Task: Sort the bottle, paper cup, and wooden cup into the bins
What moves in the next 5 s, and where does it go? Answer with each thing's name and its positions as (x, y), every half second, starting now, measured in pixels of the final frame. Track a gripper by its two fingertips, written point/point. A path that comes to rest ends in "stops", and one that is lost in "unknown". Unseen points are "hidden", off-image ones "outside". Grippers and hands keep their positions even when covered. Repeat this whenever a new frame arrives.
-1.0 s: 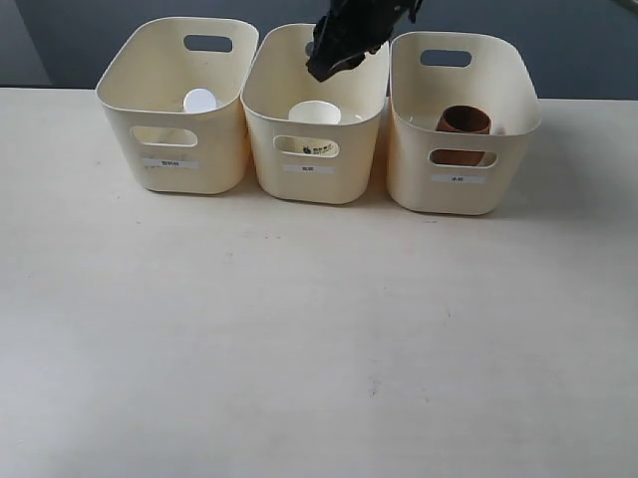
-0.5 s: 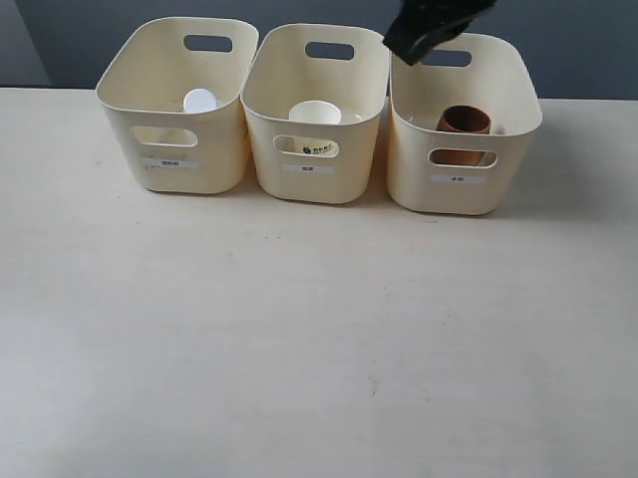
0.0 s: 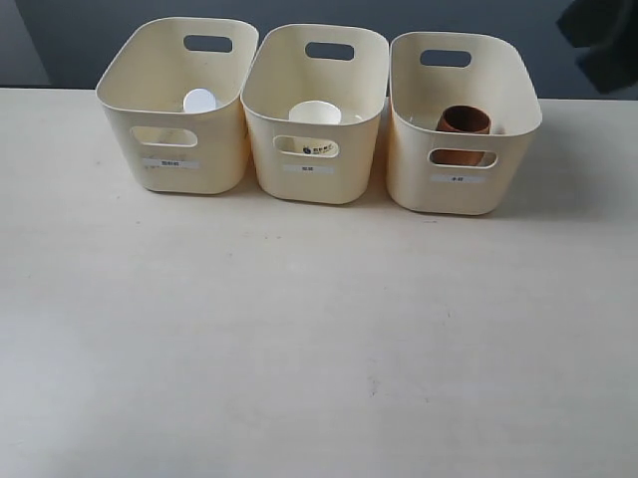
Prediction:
robot's right gripper: (583, 21)/(583, 21) outside outside outside outside outside outside outside stops

